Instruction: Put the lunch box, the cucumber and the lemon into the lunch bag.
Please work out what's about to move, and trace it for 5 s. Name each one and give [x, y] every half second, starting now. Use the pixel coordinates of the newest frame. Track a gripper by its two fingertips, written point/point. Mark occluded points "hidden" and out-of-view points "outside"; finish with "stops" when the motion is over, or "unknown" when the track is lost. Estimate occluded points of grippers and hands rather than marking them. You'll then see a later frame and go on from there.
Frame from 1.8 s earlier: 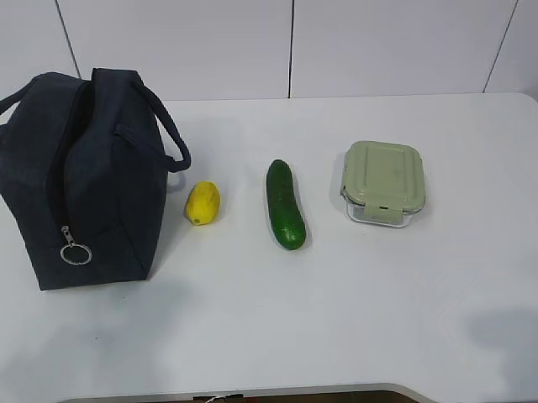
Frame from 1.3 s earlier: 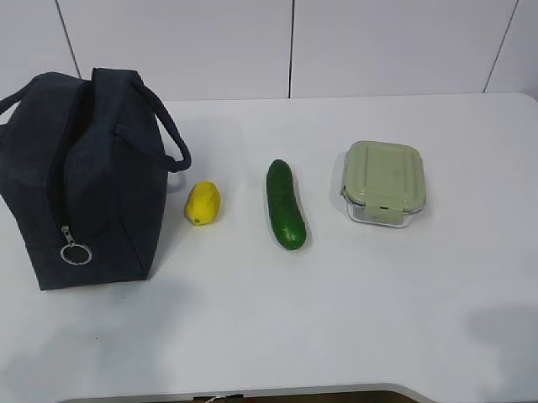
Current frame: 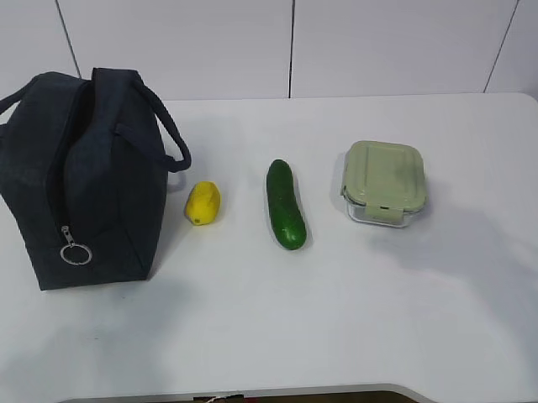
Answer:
robot's right gripper: outside [444, 183]/[473, 198] [411, 161]/[426, 185] [427, 113]/[441, 137] [462, 133]/[477, 156] [467, 138]/[486, 160] [448, 148]/[467, 175] [440, 157]/[458, 180] [429, 157]/[446, 179] [421, 162]/[438, 185] [402, 171]/[416, 194]

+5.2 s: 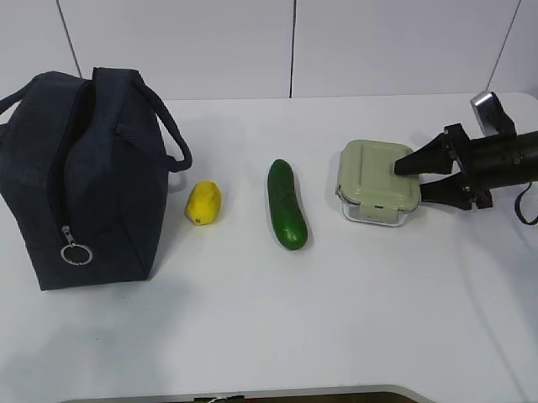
green-lidded glass lunch box: [378, 182] [377, 181] [377, 181] [365, 182] [364, 182] [363, 183] [362, 190] [361, 190] [358, 170] [356, 149] [324, 128]
robot's right gripper: [396, 171]/[411, 194] [390, 164]/[406, 186] [386, 166]/[402, 188] [379, 168]/[394, 189] [380, 170]/[393, 187] [379, 170]/[391, 187] [377, 176]/[388, 193] [377, 177]/[387, 193] [378, 165]/[388, 182] [375, 137]/[386, 156] [348, 114]/[359, 135]

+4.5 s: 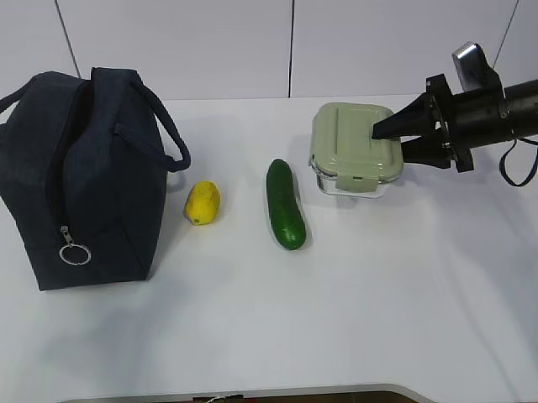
navy lunch bag: [86, 179] [86, 179] [86, 179] [86, 179] [86, 179] [86, 178] [92, 173] [104, 163] [117, 153] [121, 151] [113, 165]
green-lidded glass lunch box: [356, 149] [322, 127] [289, 105] [256, 83] [211, 88] [186, 93] [176, 99] [167, 110] [158, 121] [149, 133] [138, 148]
robot's left gripper: outside outside outside outside outside/[22, 91] [17, 127]/[39, 120] [64, 96]/[64, 96] [82, 47]/[82, 47] [117, 30]/[117, 30] [123, 47]/[123, 47] [124, 77]/[124, 77]
robot's right gripper: [374, 136]/[385, 155] [347, 114]/[359, 135] [318, 91]/[330, 114] [279, 65]/[291, 90] [233, 72]/[248, 98] [210, 72]/[225, 99] [207, 69]/[222, 97] [215, 60]/[232, 85] [203, 73]/[222, 96] [148, 105]/[168, 127] [143, 122]/[163, 141]

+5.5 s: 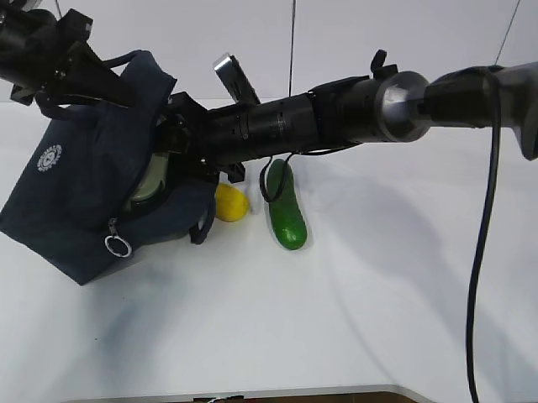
green-lidded glass lunch box: [129, 160] [128, 166] [128, 176] [124, 181] [122, 181] [122, 181] [120, 184] [118, 189] stops
robot's left gripper: [132, 99]/[132, 99] [136, 111]/[136, 111] [131, 111]/[131, 111] [118, 113]/[118, 113] [102, 113]/[102, 113] [102, 114]/[102, 114] [101, 117]/[101, 117] [98, 125]/[98, 125] stops
robot's right gripper: [140, 144]/[159, 162] [144, 143]/[166, 162] [135, 142]/[157, 163] [140, 148]/[163, 163] [169, 156]/[196, 163] [236, 158]/[267, 160] [255, 159]/[291, 158] [262, 179]/[297, 176] [263, 188]/[297, 185] [263, 198]/[297, 194] [271, 197]/[295, 194]

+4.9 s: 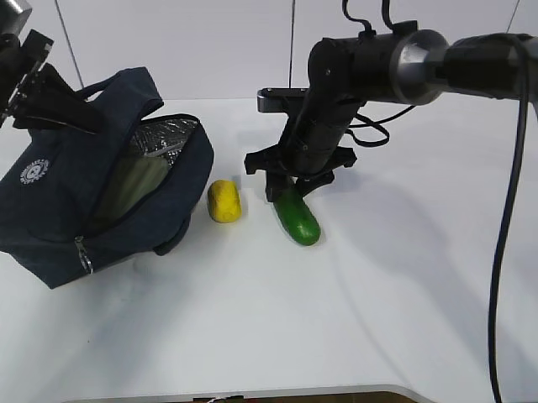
navy lunch bag: [99, 181] [99, 181] [99, 178] [101, 175] [103, 173] [103, 173] [101, 173] [92, 173] [86, 174] [83, 175] [75, 177]
green-lidded glass lunch box: [118, 189] [118, 189] [119, 189] [121, 187] [123, 186] [122, 185] [121, 184] [107, 184] [98, 184] [94, 185] [84, 187]
green cucumber: [292, 206] [279, 181] [239, 163] [189, 146] [158, 144] hidden hidden hidden hidden hidden hidden
robot's left gripper: [98, 126]/[98, 126] [98, 127]/[98, 127] [103, 116]/[103, 116] [113, 95]/[113, 95] [113, 92]/[113, 92] [113, 92]/[113, 92] [110, 92]/[110, 92] [66, 94]/[66, 94] [48, 107]/[48, 107] [37, 123]/[37, 123] [8, 133]/[8, 133]
robot's right gripper: [269, 197]/[295, 194] [268, 188]/[292, 186] [207, 141]/[232, 148] [173, 129]/[198, 138] [133, 127]/[155, 144] [124, 119]/[152, 144] [121, 128]/[150, 150] [138, 130]/[171, 142] [163, 91]/[199, 97] [167, 111]/[205, 106] [207, 157]/[242, 147]

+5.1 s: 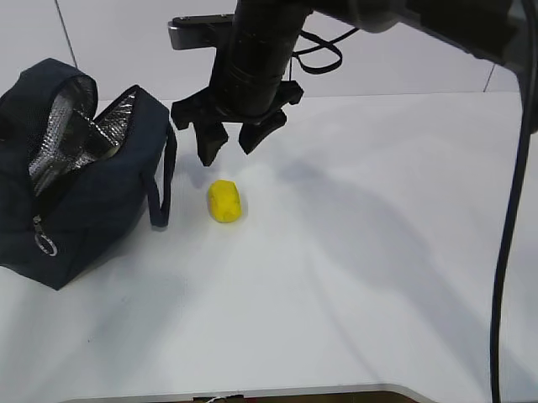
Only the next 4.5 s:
yellow lemon: [224, 201] [224, 201] [224, 201] [224, 201] [225, 201] [228, 201] [230, 201] [207, 169] [149, 128] [111, 121]
robot's right gripper: [207, 158]/[242, 148] [208, 159]/[245, 150] [203, 156]/[242, 148] [206, 185]/[243, 176] [208, 198]/[243, 189] [209, 200]/[242, 191] [217, 204]/[241, 198] [195, 157]/[218, 153] [131, 124]/[159, 129] [95, 112]/[123, 120]

